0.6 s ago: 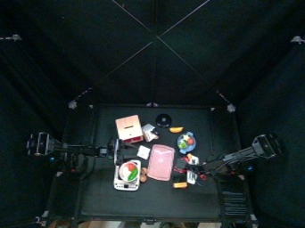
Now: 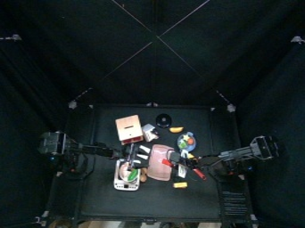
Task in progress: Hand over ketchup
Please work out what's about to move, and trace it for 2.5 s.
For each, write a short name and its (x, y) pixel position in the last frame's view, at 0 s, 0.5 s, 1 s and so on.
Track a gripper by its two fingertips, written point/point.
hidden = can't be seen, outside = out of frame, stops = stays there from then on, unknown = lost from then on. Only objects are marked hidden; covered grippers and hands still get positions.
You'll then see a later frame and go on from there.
robot's left gripper: (150, 156)/(147, 167) (159, 157)/(157, 168) (162, 158)/(160, 169) stops

